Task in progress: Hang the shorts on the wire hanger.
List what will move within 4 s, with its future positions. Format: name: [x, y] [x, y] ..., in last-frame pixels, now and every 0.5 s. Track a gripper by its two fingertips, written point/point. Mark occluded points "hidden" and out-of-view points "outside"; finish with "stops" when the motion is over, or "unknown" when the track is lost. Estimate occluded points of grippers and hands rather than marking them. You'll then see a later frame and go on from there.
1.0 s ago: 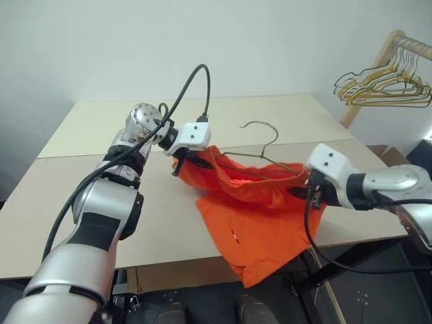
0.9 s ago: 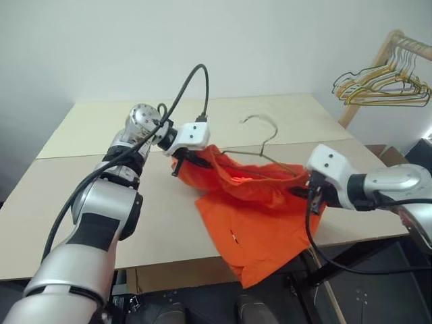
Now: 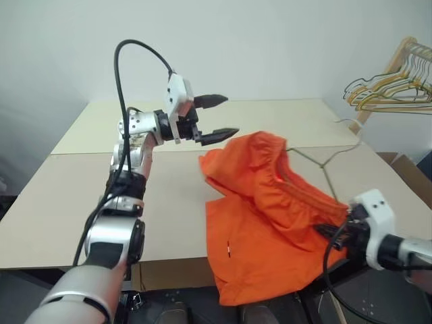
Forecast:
orange shorts: [269, 219] [346, 217] [400, 215] [410, 220] [409, 239] [409, 258] [406, 267] [406, 286] [408, 303]
olive wire hanger: [318, 171] [419, 177] hidden hidden hidden hidden hidden hidden hidden
left gripper: [228, 99]/[239, 130] [259, 101]/[279, 130] [252, 99]/[271, 126] [248, 98]/[268, 125] [248, 100]/[267, 128] [248, 102]/[266, 132] [248, 106]/[264, 136] [217, 130]/[230, 161] [195, 144]/[207, 174]
right gripper: [314, 225]/[315, 229] [399, 236]/[400, 240] outside outside outside outside outside outside [310, 141]/[286, 163]

